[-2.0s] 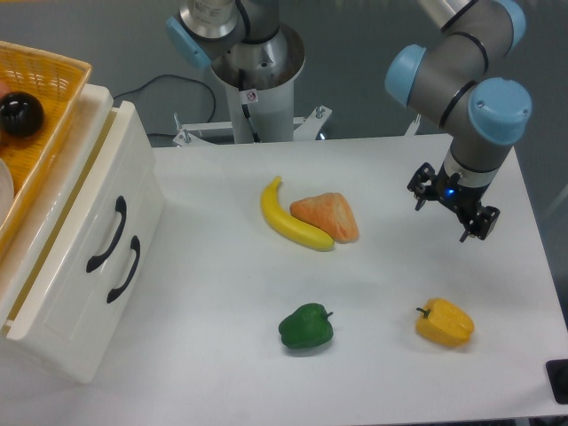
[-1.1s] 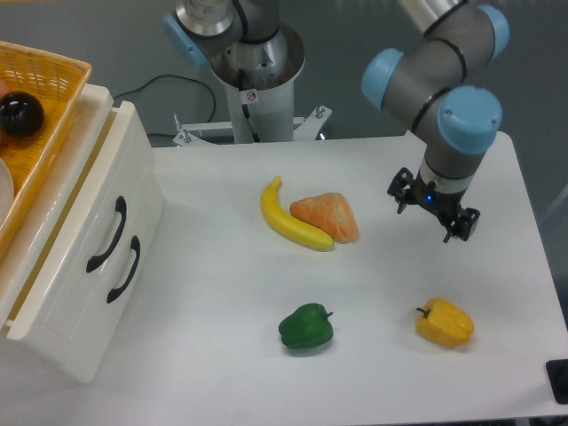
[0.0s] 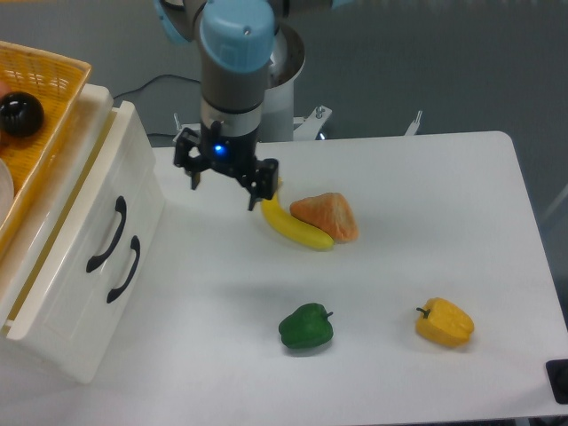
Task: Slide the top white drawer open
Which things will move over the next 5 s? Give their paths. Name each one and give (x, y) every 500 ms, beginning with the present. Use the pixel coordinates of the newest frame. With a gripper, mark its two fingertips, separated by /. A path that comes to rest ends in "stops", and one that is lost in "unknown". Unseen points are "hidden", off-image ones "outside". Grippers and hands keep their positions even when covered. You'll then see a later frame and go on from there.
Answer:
gripper: (241, 203)/(188, 184) (218, 221)/(165, 201) (199, 236)/(146, 215) (186, 240)/(133, 219) (168, 243)/(116, 221) (166, 245)/(114, 223) (162, 249)/(110, 226) (159, 253)/(109, 231) (155, 255)/(113, 236) (152, 256)/(116, 239) (148, 255)/(119, 241)

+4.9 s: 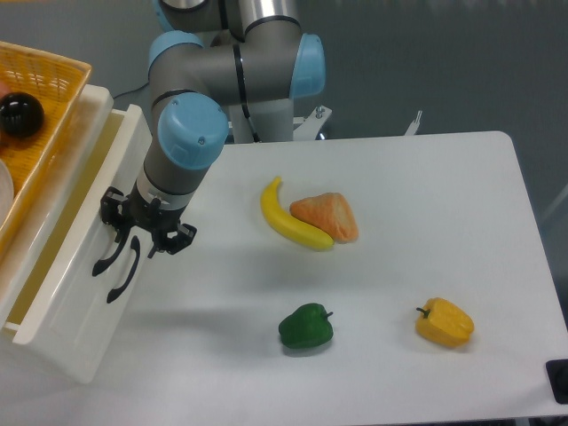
white top drawer with black handle: (27, 228) (33, 230) (36, 231) (39, 232) (45, 234) (57, 237) (75, 239) (91, 242) (104, 244) (113, 245) (122, 245)
gripper: (149, 255)/(118, 241) (144, 253)/(122, 243) (142, 252)/(125, 244) (139, 251)/(129, 246) (143, 253)/(134, 249) (155, 256)/(146, 252) (175, 257)/(166, 253) (193, 259)/(184, 255) (204, 261)/(195, 257) (213, 262)/(204, 258) (222, 261)/(213, 258)

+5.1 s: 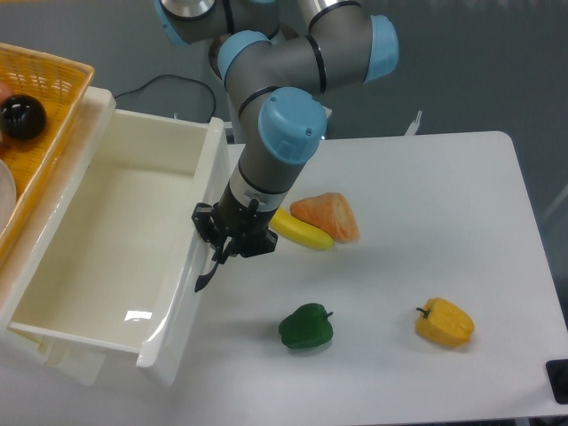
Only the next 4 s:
gripper: (223, 261)/(214, 258) (227, 262)/(217, 258) (238, 266)/(207, 254) (243, 267)/(212, 255) (256, 266)/(220, 253) (289, 267)/(245, 253) (370, 262)/(318, 247) (415, 267)/(364, 247) (434, 263)/(392, 231)

